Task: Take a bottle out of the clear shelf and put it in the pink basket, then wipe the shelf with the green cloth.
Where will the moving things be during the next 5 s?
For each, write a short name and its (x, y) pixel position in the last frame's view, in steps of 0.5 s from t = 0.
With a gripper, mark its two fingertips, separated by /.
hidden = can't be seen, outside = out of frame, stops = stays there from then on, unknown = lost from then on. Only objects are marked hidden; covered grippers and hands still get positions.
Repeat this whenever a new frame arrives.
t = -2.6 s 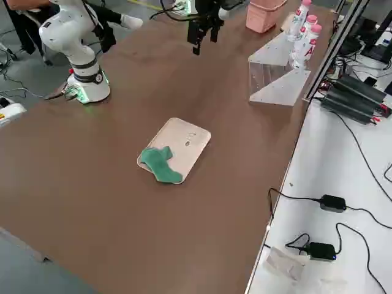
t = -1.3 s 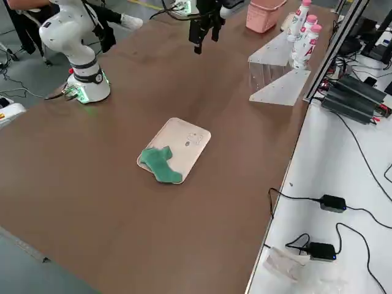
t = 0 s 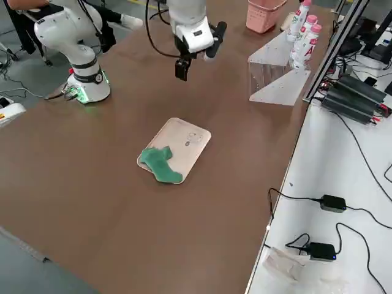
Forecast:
robot's left gripper: outside (305, 2)/(311, 0) (305, 3)/(310, 1) (307, 3)/(312, 1) (307, 3)/(312, 2) (307, 3)/(313, 1) (306, 3)/(313, 1) (306, 3)/(313, 0) (307, 3)/(312, 2) outside outside
robot's right gripper: (184, 80)/(193, 59) (169, 116)/(173, 92) (154, 156)/(160, 133) (153, 170)/(160, 148) (148, 175)/(156, 154) (149, 171)/(157, 152) (150, 170)/(159, 151) (153, 169)/(161, 150) (155, 169)/(163, 151) stops

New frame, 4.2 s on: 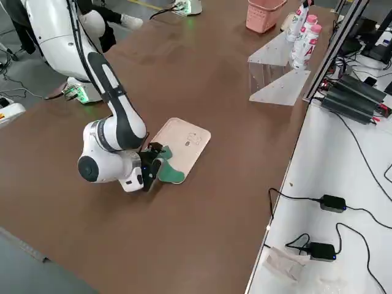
white bottle with pink cap: (298, 21) hidden hidden hidden hidden hidden hidden (269, 5) (269, 9) hidden hidden
green cloth: (162, 164) (162, 164) (163, 164) (163, 164) (165, 161) (180, 151) (196, 133) (210, 108) (220, 90) (235, 70) (250, 50)
robot's left gripper: (307, 3)/(312, 1) outside outside outside outside outside outside outside outside outside outside
robot's right gripper: (156, 169)/(164, 151) (156, 168)/(165, 150) (156, 169)/(165, 151) (158, 167)/(165, 154) (163, 160)/(164, 159) (176, 148)/(176, 148) (194, 127)/(195, 126) (210, 102)/(211, 101) (227, 76)/(227, 76) (239, 56)/(239, 55) (254, 38)/(255, 37)

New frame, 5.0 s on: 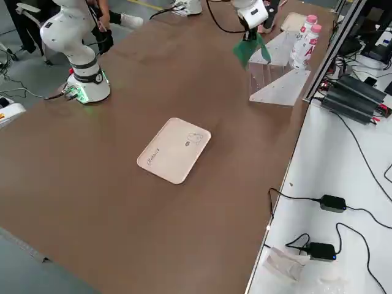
green cloth: (250, 50) (253, 42) (256, 42) (259, 42) (263, 43) (268, 47) (272, 50) (276, 52) (279, 54) (278, 56) (276, 59)
robot's right gripper: (254, 38)/(255, 37) (256, 30)/(256, 29) (260, 27)/(260, 26) (265, 28)/(265, 27) (266, 32)/(266, 32) (274, 32)/(274, 32) (277, 37)/(277, 36) (282, 37)/(282, 36) (284, 42)/(284, 42) (281, 47)/(281, 46) (279, 51)/(279, 51)

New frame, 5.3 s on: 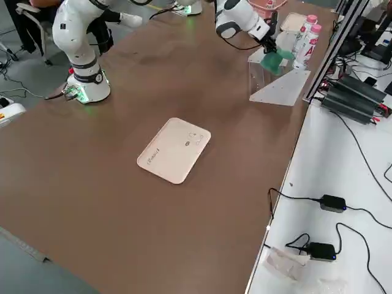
green cloth: (275, 61) (276, 56) (276, 51) (277, 51) (278, 54) (279, 58) (279, 62) (278, 58) (277, 52) (277, 50) (267, 49)
robot's right gripper: (277, 51)/(277, 50) (279, 45)/(279, 44) (279, 41)/(279, 40) (282, 38)/(282, 37) (287, 52)/(287, 51) (286, 59)/(286, 58) (284, 62)/(284, 62) (278, 51)/(278, 51) (280, 41)/(280, 40) (282, 39)/(282, 39) (274, 43)/(274, 42)

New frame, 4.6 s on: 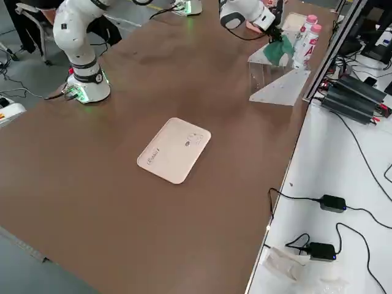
green cloth: (277, 50) (264, 48) (251, 47) (252, 52) (254, 57) (256, 62) stops
robot's right gripper: (282, 40)/(282, 39) (271, 42)/(271, 41) (255, 39)/(255, 38) (258, 36)/(258, 36) (256, 50)/(256, 49) (263, 49)/(263, 49) (265, 55)/(265, 55) (264, 58)/(264, 57) (260, 56)/(260, 56) (256, 57)/(256, 56) (256, 55)/(256, 54)

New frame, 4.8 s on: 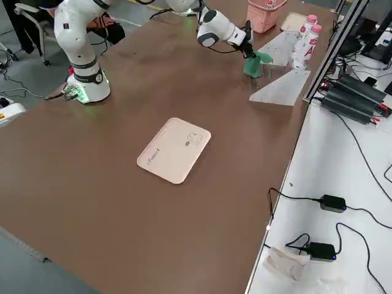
robot's right gripper: (255, 56)/(255, 56) (257, 50)/(257, 50) (258, 55)/(258, 55) (263, 64)/(263, 64) (261, 71)/(261, 70) (261, 66)/(261, 65) (260, 54)/(260, 53) (261, 52)/(261, 51) (266, 65)/(266, 65) (267, 63)/(267, 62) (247, 58)/(247, 58)

